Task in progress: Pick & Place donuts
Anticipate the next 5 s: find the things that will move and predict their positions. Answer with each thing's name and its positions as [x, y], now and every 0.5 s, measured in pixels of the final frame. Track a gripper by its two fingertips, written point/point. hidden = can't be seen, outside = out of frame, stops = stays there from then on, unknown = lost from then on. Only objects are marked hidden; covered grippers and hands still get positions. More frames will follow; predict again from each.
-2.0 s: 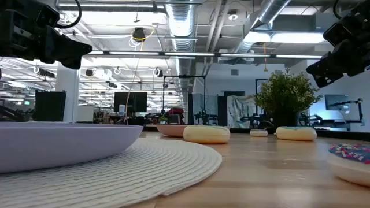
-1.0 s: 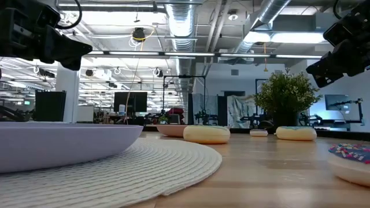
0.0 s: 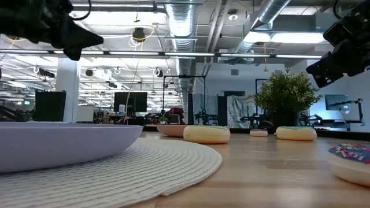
robot's left gripper: [104, 42]/[104, 42] [101, 71]/[101, 70] [91, 96]/[92, 96] [51, 110]/[58, 114] [38, 110]/[45, 112] [44, 118]/[48, 121] [44, 129]/[47, 134] [44, 131]/[46, 134] [45, 131]/[46, 134] [57, 115]/[58, 117] [93, 59]/[90, 50]

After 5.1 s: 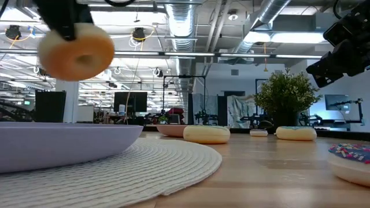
large donut with light blue icing: [76, 52] [22, 106] [13, 113] [9, 115] [9, 118] [8, 121] stops
robot's left gripper: [80, 57]/[74, 46] outside outside outside outside outside outside [155, 70]/[149, 63] [188, 77]/[188, 76] [143, 52]/[143, 52] [116, 53]/[116, 53]
robot's right gripper: [308, 73]/[308, 73] [308, 73]/[308, 73] [308, 73]/[308, 73] [308, 73]/[308, 73] [308, 73]/[308, 73] [308, 73]/[308, 73] [308, 73]/[308, 73] [308, 73]/[308, 73] [308, 73]/[308, 73] [307, 73]/[307, 73] [298, 70]/[298, 70]

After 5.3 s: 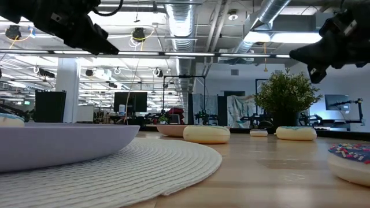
robot's left gripper: [119, 51]/[119, 51] [121, 70]/[121, 70] [120, 73]/[120, 73] [118, 73]/[118, 73] [117, 76]/[117, 76] stops
robot's right gripper: [289, 55]/[289, 55] [274, 68]/[274, 68] [253, 79]/[256, 80] [246, 102]/[246, 99] [258, 122]/[249, 117] [261, 122]/[253, 118] [256, 123]/[251, 118] [257, 124]/[251, 120] [256, 125]/[252, 122] [259, 124]/[251, 122] [266, 132]/[256, 128]

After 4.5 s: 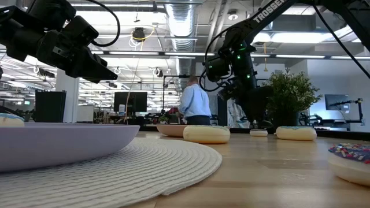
small pale iced donut: [258, 133] [258, 133] [258, 133] [258, 133] [258, 133] [255, 128] [228, 107] [208, 101] [202, 112] [196, 122] [195, 124]
robot's right gripper: [259, 124]/[251, 122] [266, 132]/[256, 128] [261, 134]/[252, 130] [262, 134]/[253, 131] [260, 134]/[254, 132] [258, 134]/[254, 132] [223, 101]/[225, 101] [190, 104]/[195, 104] [193, 122]/[198, 121] [189, 123]/[195, 122] [188, 123]/[195, 122]

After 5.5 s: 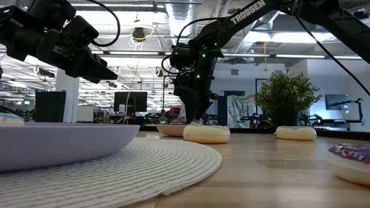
robot's left gripper: [117, 76]/[117, 76] [117, 76]/[117, 76] [117, 76]/[117, 76] [117, 76]/[117, 76] [117, 76]/[117, 76] [117, 76]/[117, 76] [118, 76]/[118, 76] [127, 64]/[125, 61] [130, 71]/[135, 64] [115, 103]/[130, 101] [107, 122]/[123, 123]
robot's right gripper: [188, 123]/[195, 122] [186, 122]/[193, 121] [185, 122]/[192, 121] [185, 122]/[192, 121] [184, 122]/[194, 120] [191, 70]/[200, 76] [243, 61]/[250, 73] [279, 78]/[286, 91] [286, 85]/[292, 97] stops

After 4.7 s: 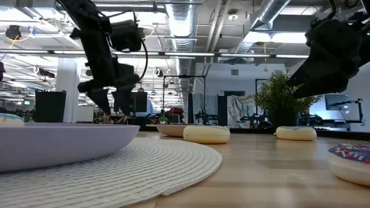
robot's left gripper: [110, 114]/[126, 115] [105, 123]/[121, 124] [105, 128]/[121, 129] [104, 128]/[120, 129] [104, 128]/[121, 129] [103, 136]/[120, 139] [104, 133]/[121, 135] [104, 134]/[118, 135] [104, 134]/[117, 135] [129, 119]/[141, 117] [172, 109]/[181, 106]

